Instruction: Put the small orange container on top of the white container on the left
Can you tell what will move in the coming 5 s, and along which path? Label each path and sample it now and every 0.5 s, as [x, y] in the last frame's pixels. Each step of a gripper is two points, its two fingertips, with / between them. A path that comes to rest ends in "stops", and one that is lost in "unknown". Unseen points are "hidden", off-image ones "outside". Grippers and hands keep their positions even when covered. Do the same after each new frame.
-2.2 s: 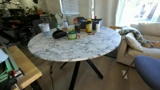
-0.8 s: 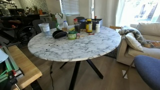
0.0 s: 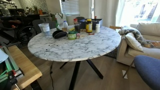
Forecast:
small orange container with red lid: [76, 21] [76, 21] [76, 21] [76, 21] [76, 21] [76, 21] [76, 21] [75, 21] [73, 18] [68, 16] [64, 15]
gripper: [69, 0]/[65, 2] [74, 7]/[69, 7] [75, 8]/[70, 8] [77, 12]/[71, 11] [78, 17]/[73, 16] [78, 19]/[73, 18] [78, 21]/[73, 19] [77, 21]/[74, 20] [75, 20]/[72, 19] [68, 15]/[64, 14] [67, 15]/[63, 15]

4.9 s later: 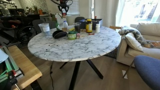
small orange container with red lid: [64, 15] [63, 16] [64, 17] [64, 17] [64, 17] [64, 17] [64, 18] stops
gripper: [66, 15]/[63, 15] [65, 16]/[62, 16] [65, 17]/[62, 17] [65, 16]/[62, 17] [65, 16]/[62, 17] [66, 17]/[63, 17] [66, 18]/[63, 18] [66, 18]/[63, 19] [67, 18]/[63, 18] [67, 17]/[61, 17] [65, 7]/[59, 8]

